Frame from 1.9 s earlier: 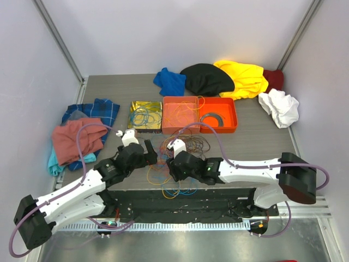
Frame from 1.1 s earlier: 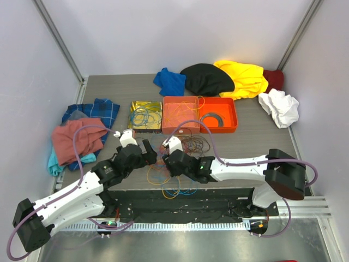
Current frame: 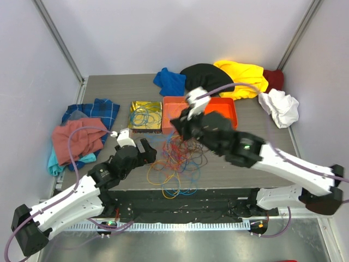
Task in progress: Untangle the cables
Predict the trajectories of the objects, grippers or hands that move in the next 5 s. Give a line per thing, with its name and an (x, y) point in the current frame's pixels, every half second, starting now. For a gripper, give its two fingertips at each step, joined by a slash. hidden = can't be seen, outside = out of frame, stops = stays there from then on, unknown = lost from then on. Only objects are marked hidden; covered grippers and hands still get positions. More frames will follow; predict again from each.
thin blue cable: (166, 136) (173, 123) (154, 114) (144, 113) (144, 113) (161, 110) (182, 107) (185, 109) (185, 110) stops
robot's left gripper: (138, 154)/(155, 150) (146, 141)/(159, 142) (133, 149)/(146, 142) (119, 171)/(129, 160) (121, 162)/(132, 153) (126, 141)/(140, 134) (154, 114)/(168, 111) (163, 108)/(175, 104) (165, 104)/(174, 98) (176, 106)/(182, 102) (181, 108)/(185, 104)
robot's right gripper: (173, 120)/(173, 120) (184, 111)/(184, 111) (176, 105)/(176, 105) (156, 91)/(156, 91) (149, 86)/(149, 86) (184, 83)/(184, 83) (196, 94)/(196, 94) (196, 96)/(196, 96) (195, 98)/(195, 98) stops

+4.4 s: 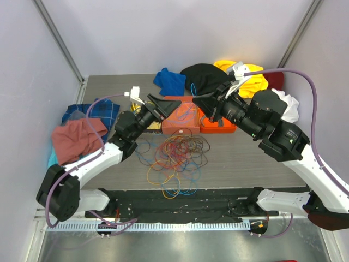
thin blue cable: (184, 111) (183, 112) (182, 112) (180, 114) (174, 116) (161, 110) (144, 102) (142, 95) (142, 106) (147, 114) (146, 117)
robot's left gripper: (174, 105)/(180, 101) (180, 108)/(184, 104) (185, 112)/(189, 109) (191, 117)/(192, 117) (181, 116)/(181, 116) (158, 96)/(158, 96) (138, 83)/(138, 83) (130, 79)/(130, 78) (133, 87)/(134, 87) (136, 110)/(136, 110) (136, 117)/(139, 117)
robot's right gripper: (195, 98)/(195, 98) (194, 98)/(194, 98) (192, 99)/(192, 99) (192, 99)/(192, 99) (199, 97)/(199, 97) (199, 113)/(207, 109) (201, 122)/(208, 118) (202, 127)/(209, 124) (204, 129)/(210, 126) stops

